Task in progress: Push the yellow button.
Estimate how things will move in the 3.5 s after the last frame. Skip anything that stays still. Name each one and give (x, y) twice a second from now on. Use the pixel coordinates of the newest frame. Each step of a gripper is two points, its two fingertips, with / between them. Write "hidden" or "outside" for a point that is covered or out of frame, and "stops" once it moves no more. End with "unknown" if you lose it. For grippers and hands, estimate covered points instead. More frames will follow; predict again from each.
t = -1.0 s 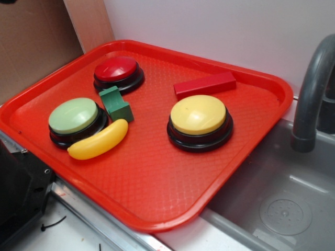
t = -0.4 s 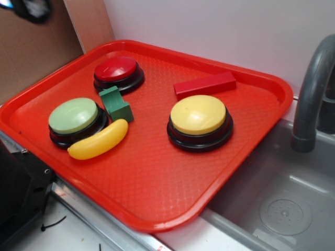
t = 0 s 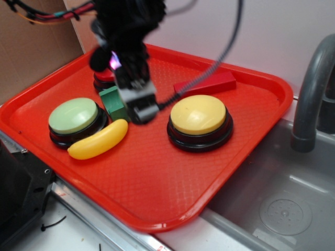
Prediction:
robot's right gripper: (119, 70)/(136, 106) (165, 96)/(181, 128) (193, 99)/(209, 128) (183, 100)/(199, 128) (166, 76)/(183, 101) (156, 58)/(174, 83) (146, 47)/(164, 72) (135, 40)/(154, 65)

